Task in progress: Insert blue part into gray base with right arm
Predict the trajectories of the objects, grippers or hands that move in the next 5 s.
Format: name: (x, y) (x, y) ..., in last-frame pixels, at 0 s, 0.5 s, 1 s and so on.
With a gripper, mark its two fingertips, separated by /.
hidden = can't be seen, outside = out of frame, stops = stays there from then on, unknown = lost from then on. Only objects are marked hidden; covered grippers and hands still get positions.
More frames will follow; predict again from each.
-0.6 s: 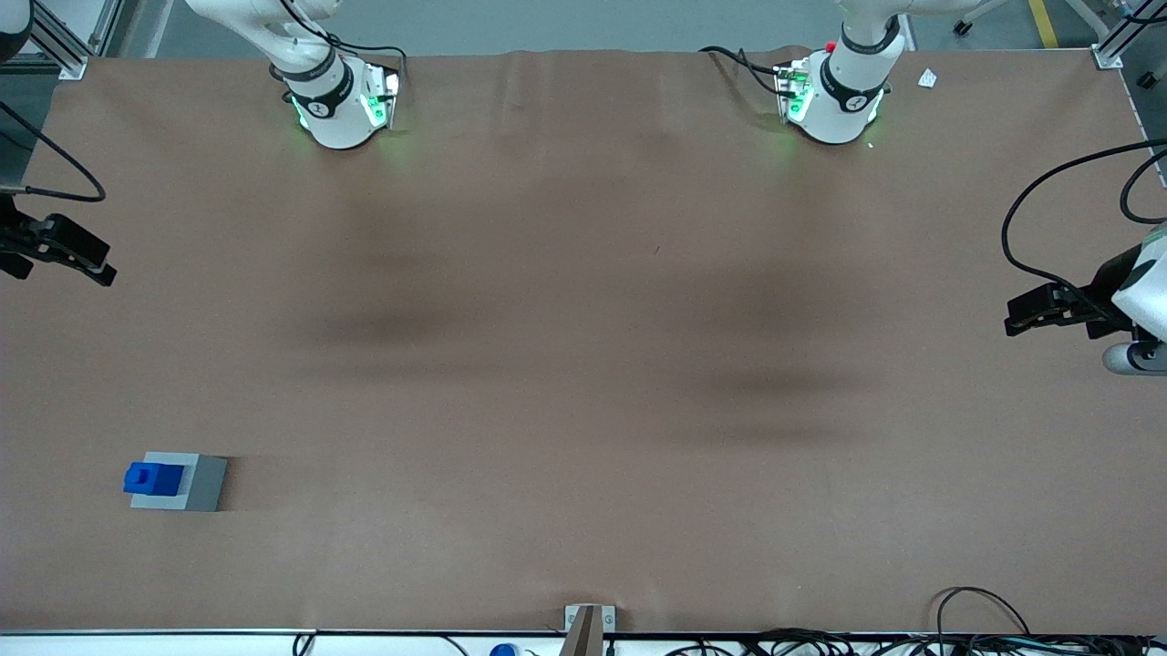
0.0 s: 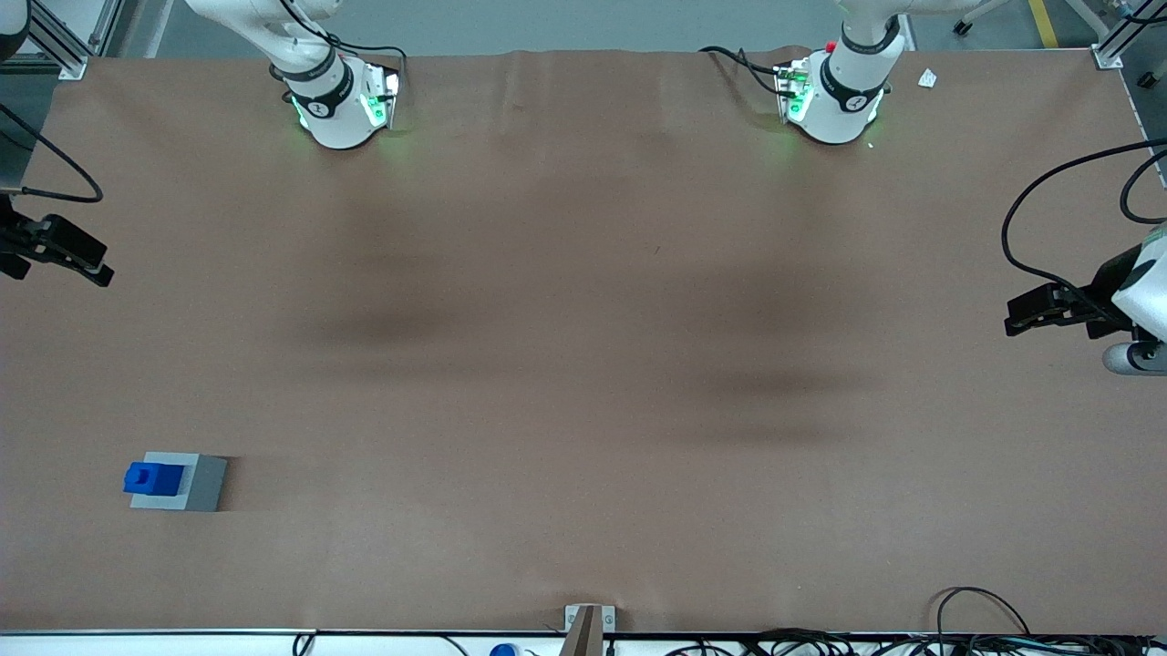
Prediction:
gripper: (33, 275)/(107, 280) (30, 285)/(104, 291) outside/(73, 334) (63, 418)/(125, 427) (118, 464)/(171, 473) (113, 475)/(168, 479) (120, 483)/(174, 486) (118, 483)/(168, 484) (133, 485)/(163, 485) (128, 489)/(158, 489) (115, 492)/(147, 494)

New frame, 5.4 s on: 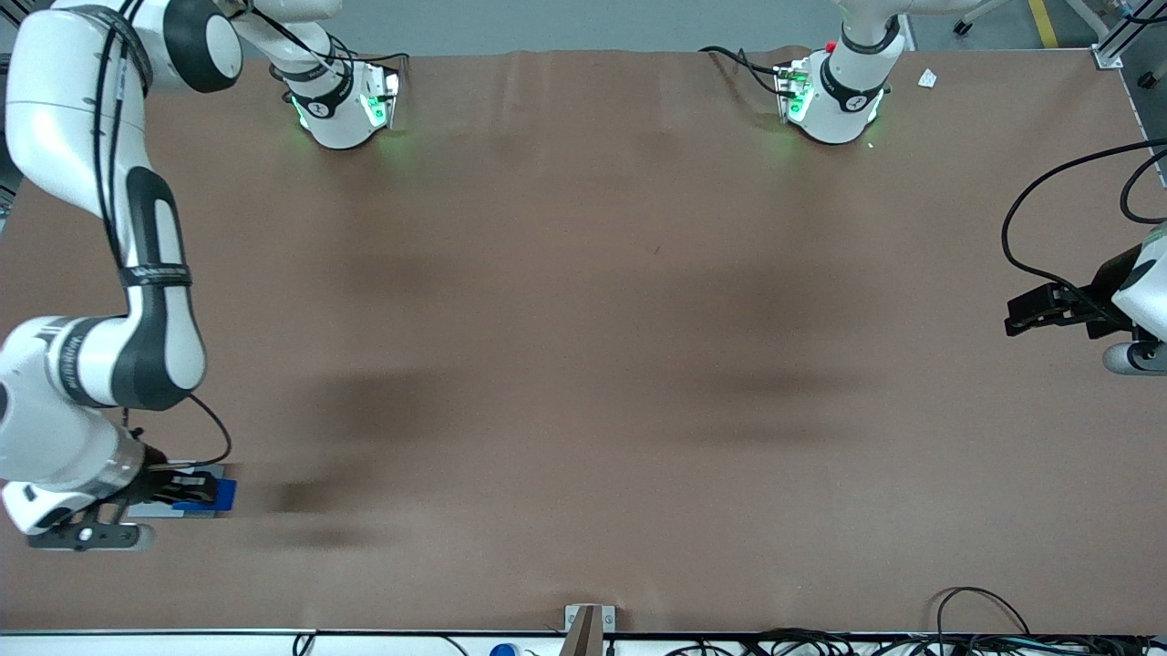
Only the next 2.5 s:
blue part: (204, 494) (250, 487) (272, 493) stops
gripper: (181, 500)/(213, 500) (239, 490)/(267, 494) (254, 501)/(281, 505) (257, 503)/(285, 505) (240, 502)/(291, 507) (167, 491)/(228, 496)

